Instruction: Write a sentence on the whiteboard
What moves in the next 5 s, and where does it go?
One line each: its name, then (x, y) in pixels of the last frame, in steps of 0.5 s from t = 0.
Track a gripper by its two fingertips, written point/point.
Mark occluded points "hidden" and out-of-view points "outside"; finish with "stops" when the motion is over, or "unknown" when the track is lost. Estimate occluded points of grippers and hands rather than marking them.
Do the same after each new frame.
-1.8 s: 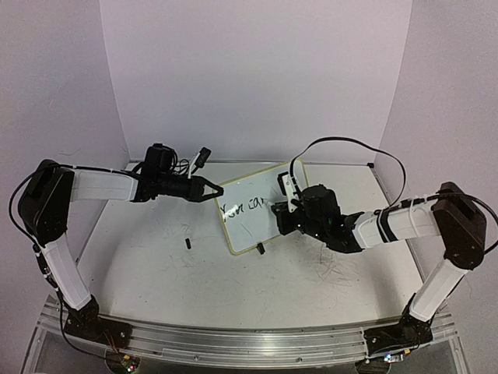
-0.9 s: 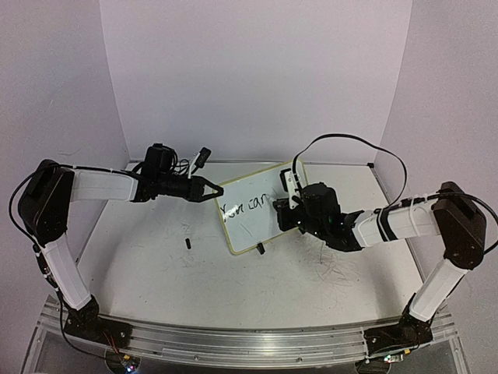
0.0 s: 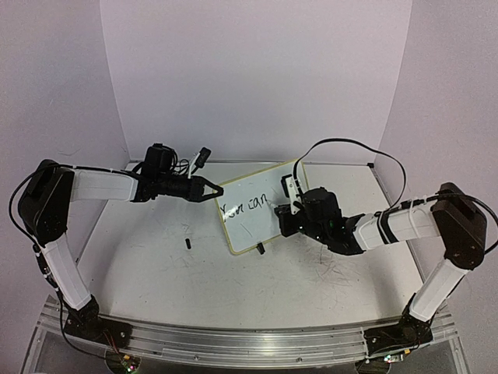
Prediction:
white marker pen: (277, 210) (288, 193) (285, 200) (284, 203) (283, 204) (281, 206) (281, 206) (281, 208) (282, 208) (283, 206) (283, 199)
right gripper: (275, 210)/(279, 207) (287, 194)/(291, 191) (283, 202)/(287, 198) (283, 204)/(287, 201) (281, 205)/(285, 202) (279, 207)/(283, 204) (279, 207)/(283, 204) (279, 208)/(283, 205) (280, 209)/(284, 205) (282, 207)/(286, 204) (281, 201)/(285, 198)

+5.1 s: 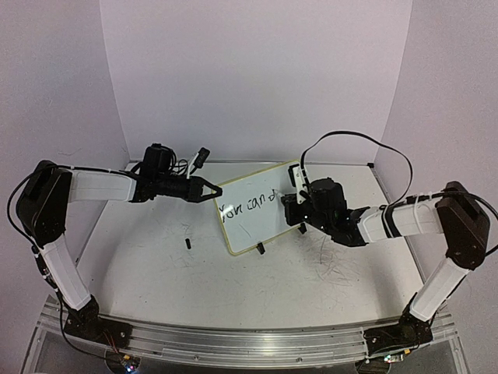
white marker pen: (283, 198) (282, 195) (283, 199) (284, 204) (285, 206) (288, 208) stops
right gripper: (281, 199)/(285, 196) (280, 197)/(284, 193) (280, 200)/(284, 197) (282, 206)/(285, 203) (282, 207)/(286, 204) (287, 209)/(290, 206) (289, 203)/(292, 200) stops

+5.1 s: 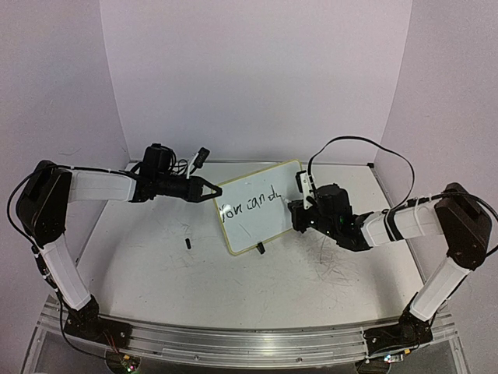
white marker pen: (289, 204) (288, 200) (286, 202) (297, 188) (303, 182) (298, 190) (294, 196) (293, 192) (293, 194) (294, 199) (297, 201)
right gripper: (288, 205)/(292, 202) (286, 202)/(290, 199) (284, 203)/(288, 199) (296, 190)/(299, 187) (301, 184)/(305, 181) (297, 191)/(300, 188) (292, 197)/(296, 193) (291, 193)/(295, 190) (291, 196)/(295, 193) (292, 201)/(296, 198) (295, 203)/(299, 200)

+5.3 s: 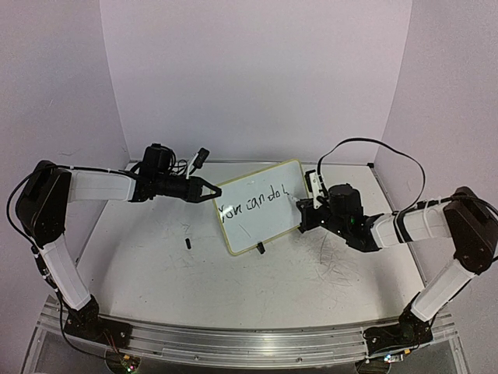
white marker pen: (298, 203) (294, 196) (293, 197) (296, 193) (297, 191) (295, 192) (295, 195) (297, 199) stops
right gripper: (296, 204)/(300, 201) (292, 198)/(295, 195) (291, 198)/(295, 195) (294, 195)/(298, 192) (295, 192)/(299, 189) (293, 193)/(297, 190) (293, 196)/(297, 193) (295, 201)/(299, 198) stops

